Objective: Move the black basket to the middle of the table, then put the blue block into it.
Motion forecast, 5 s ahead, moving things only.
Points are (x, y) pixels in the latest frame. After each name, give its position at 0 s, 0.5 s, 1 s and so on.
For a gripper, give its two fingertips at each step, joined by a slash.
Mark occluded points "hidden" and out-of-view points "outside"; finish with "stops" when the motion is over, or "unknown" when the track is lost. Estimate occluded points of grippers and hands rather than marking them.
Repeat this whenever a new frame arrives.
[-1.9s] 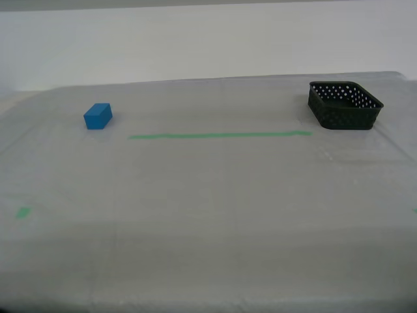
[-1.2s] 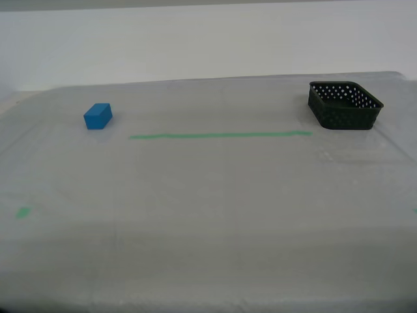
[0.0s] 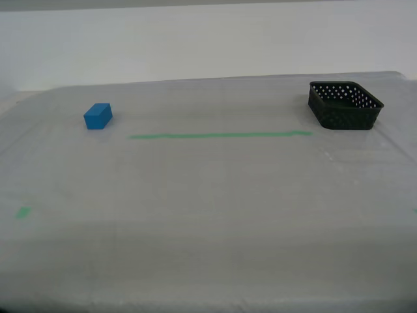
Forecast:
right gripper: outside outside outside outside outside outside outside outside (400, 13)/(416, 16) (389, 25)/(416, 27) (373, 47)/(407, 49)

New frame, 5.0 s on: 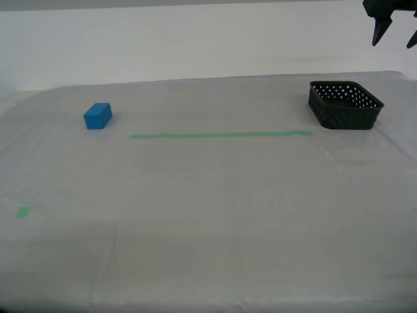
right gripper: (373, 46)/(407, 48) (370, 63)/(402, 65) (366, 78)/(396, 82) (358, 89)/(387, 92) (354, 96)/(384, 98) (351, 99)/(379, 102) (351, 103)/(378, 104) (354, 106)/(377, 108) (357, 106)/(374, 108) (363, 106)/(369, 107) (364, 106)/(366, 106)

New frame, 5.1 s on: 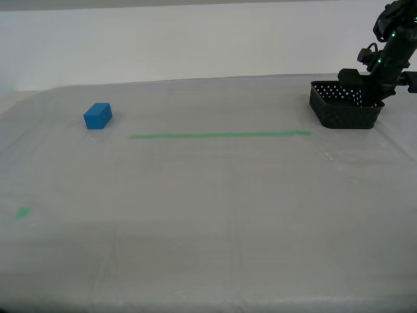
black perforated basket: (346, 105) (344, 93) (334, 76) (309, 67) (279, 67) (251, 68) (230, 72) (221, 79) (220, 89) (220, 100) (222, 110)
right gripper: (364, 106)/(366, 106) (363, 92)/(366, 92) (354, 73)/(356, 74) (329, 64)/(332, 65) (301, 64)/(304, 65) (275, 65)/(278, 66) (256, 68)/(258, 68) (247, 75)/(249, 76) (246, 88)/(249, 88) (246, 100)/(249, 101) (248, 112)/(251, 113)

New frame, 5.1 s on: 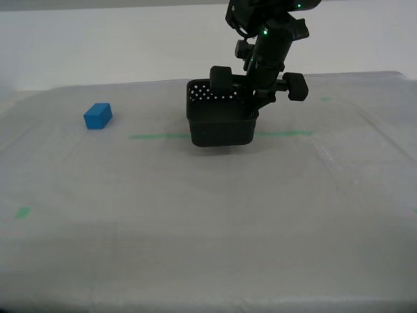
black perforated basket: (222, 112) (226, 118) (228, 129) stops
right gripper: (248, 115)/(251, 115) (251, 115)/(256, 116) (248, 115)/(261, 117) (241, 115)/(267, 117) (237, 115)/(270, 117) (238, 108)/(269, 110) (259, 78)/(293, 80) (310, 44)/(346, 46) (359, 29)/(398, 29) (380, 27)/(416, 26) (387, 27)/(416, 26)

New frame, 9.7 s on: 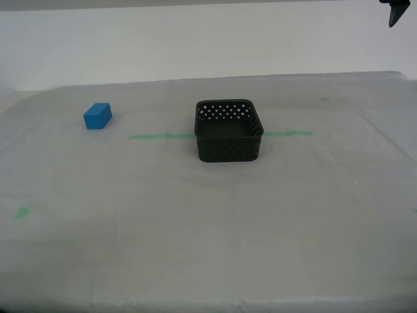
left gripper: outside outside (25, 10)/(71, 6) (49, 35)/(89, 33) (66, 65)/(101, 64) (78, 94)/(111, 93) (81, 112)/(112, 111) (80, 117)/(111, 116) (82, 118)/(111, 116) stops

